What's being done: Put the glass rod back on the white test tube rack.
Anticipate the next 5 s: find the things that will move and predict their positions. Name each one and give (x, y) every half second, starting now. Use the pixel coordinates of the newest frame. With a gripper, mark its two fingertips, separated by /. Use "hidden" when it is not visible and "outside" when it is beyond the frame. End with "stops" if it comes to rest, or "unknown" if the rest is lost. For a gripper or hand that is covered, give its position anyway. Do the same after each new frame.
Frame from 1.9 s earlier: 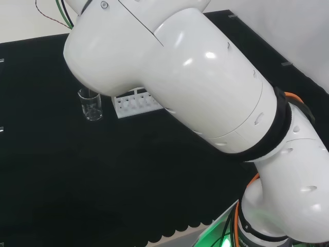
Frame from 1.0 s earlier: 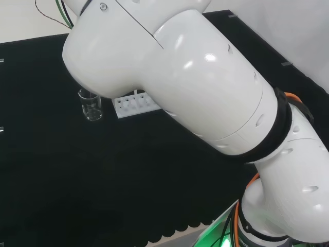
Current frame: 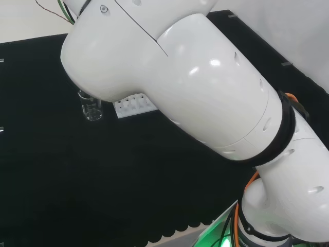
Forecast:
robot gripper: (86, 43)/(91, 42) (90, 33)/(95, 32) (98, 26)/(103, 25) (107, 24)/(112, 23) (114, 24)/(119, 23) (118, 25)/(124, 24) (121, 26)/(126, 25) (123, 27)/(128, 26) stops

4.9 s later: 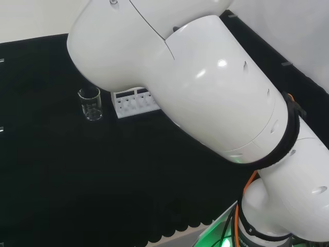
clear glass rod: hidden hidden hidden hidden (127, 61) (127, 64) (127, 69) (127, 73) (127, 76) stops
robot gripper: (123, 29)/(128, 28) (123, 30)/(128, 29) (123, 33)/(129, 32) (124, 36)/(129, 35) (124, 39)/(129, 38) (124, 44)/(129, 43) (124, 49)/(129, 47) (124, 53)/(129, 52) (124, 56)/(129, 55) (123, 58)/(130, 57) (121, 60)/(132, 58)

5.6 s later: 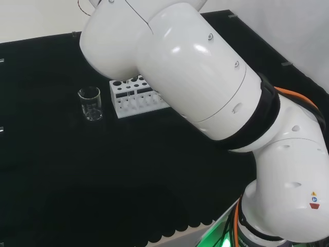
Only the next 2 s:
robot gripper: (119, 61)/(135, 59) (118, 61)/(136, 58) (119, 57)/(138, 54) (121, 53)/(140, 50) (122, 51)/(141, 48)

